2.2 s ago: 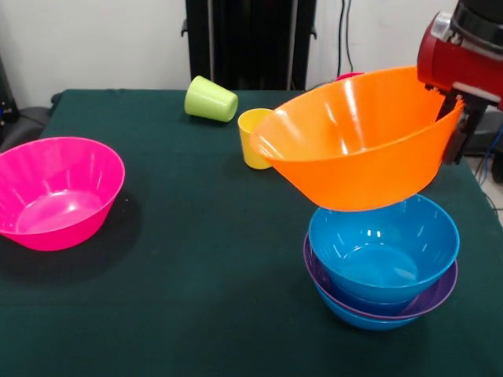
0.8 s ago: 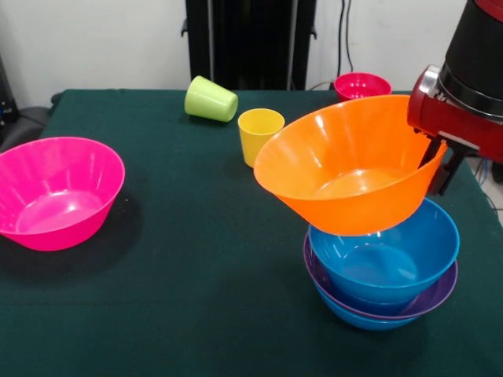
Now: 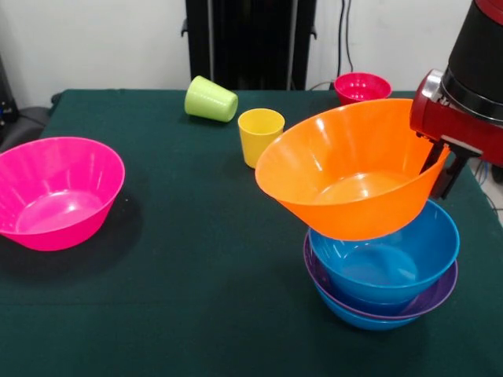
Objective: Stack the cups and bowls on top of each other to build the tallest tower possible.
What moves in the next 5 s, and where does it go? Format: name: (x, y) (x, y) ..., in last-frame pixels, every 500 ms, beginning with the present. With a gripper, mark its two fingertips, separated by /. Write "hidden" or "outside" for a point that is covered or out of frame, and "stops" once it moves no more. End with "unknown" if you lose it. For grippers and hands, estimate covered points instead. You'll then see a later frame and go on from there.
large orange bowl: (354, 168) (366, 171) (375, 177) (373, 189) (367, 199) (375, 203) (383, 206) (383, 207) stops
gripper: (432, 195)/(432, 195) (447, 195)/(447, 195) (463, 199)/(463, 199) (454, 216)/(454, 216) (445, 227)/(445, 227) (452, 230)/(452, 230) (458, 229)/(458, 229) (469, 240)/(439, 226) (464, 246)/(426, 228) (463, 246)/(426, 228) (470, 242)/(432, 224)

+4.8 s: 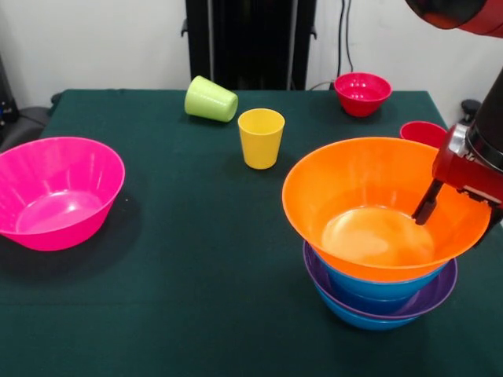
gripper: (466, 244)/(428, 226) (481, 238)/(441, 220) outside/(462, 212) outside/(479, 205) outside outside/(497, 95) (425, 32)/(371, 15) outside (191, 24)/(148, 8) (173, 101)/(137, 84) (182, 118)/(149, 101)

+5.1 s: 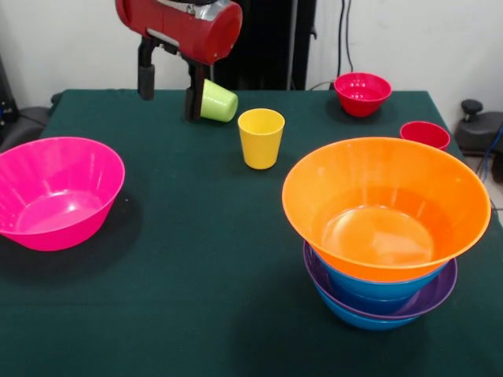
gripper: (183, 117)/(151, 100) (220, 83)/(186, 69) (259, 55)/(224, 44) (282, 56)/(248, 46) (265, 85)/(233, 76) (243, 100)/(212, 92) (253, 104)/(223, 98) (294, 102)/(264, 100) (298, 101)/(268, 99) (289, 117)/(259, 116) (305, 132)/(277, 132)

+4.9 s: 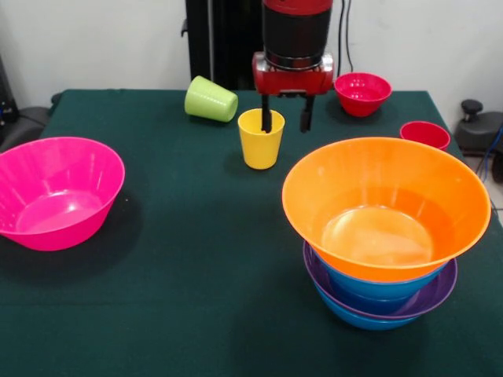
yellow cup: (261, 138) (261, 138) (261, 138) (261, 138) (261, 138) (261, 138) (261, 138) (261, 138) (259, 133) (257, 128) (249, 126)
gripper: (301, 131)/(273, 131) (317, 132)/(290, 133) (312, 131)/(284, 131) (292, 121)/(263, 120) (282, 98)/(254, 97) (290, 86)/(263, 85) (306, 92)/(280, 92) (302, 108)/(278, 109) (284, 109)/(261, 108) (273, 110)/(251, 108) (276, 116)/(254, 115)

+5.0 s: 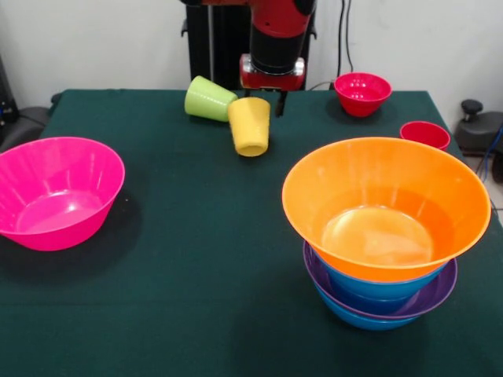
yellow cup: (249, 126) (250, 130) (251, 134) (249, 144) (246, 155) (212, 146) (204, 143) (204, 125) (203, 96) (214, 91) (237, 124)
gripper: (276, 116)/(254, 115) (277, 117)/(255, 116) (280, 121)/(257, 119) (280, 142)/(255, 138) (262, 146)/(243, 142) (237, 142)/(237, 142) (227, 142)/(227, 142) (225, 131)/(225, 131) (225, 95)/(225, 95) (235, 85)/(235, 85) (258, 118)/(258, 118)

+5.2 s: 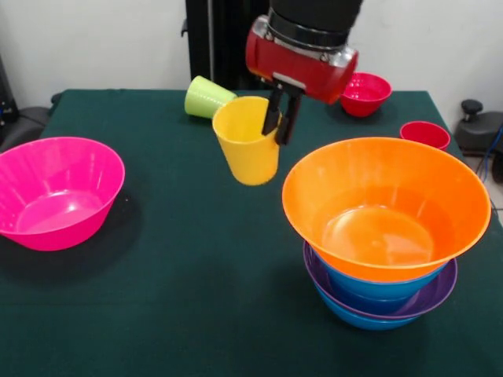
large orange bowl: (387, 208) (399, 209) (406, 210) (399, 209) stops
blue bowl: (381, 247) (389, 249) (394, 251) (388, 250) stops
yellow cup: (248, 140) (279, 151) (289, 147) (270, 139) (242, 116) (221, 56) (218, 16) (226, 0) (229, 2) (240, 27) (255, 49)
gripper: (273, 139)/(273, 139) (313, 159)/(313, 159) (318, 150)/(318, 150) (301, 147)/(301, 147) (267, 123)/(267, 123) (242, 53)/(242, 53) outside outside outside (265, 15)/(265, 15) (287, 47)/(287, 47)

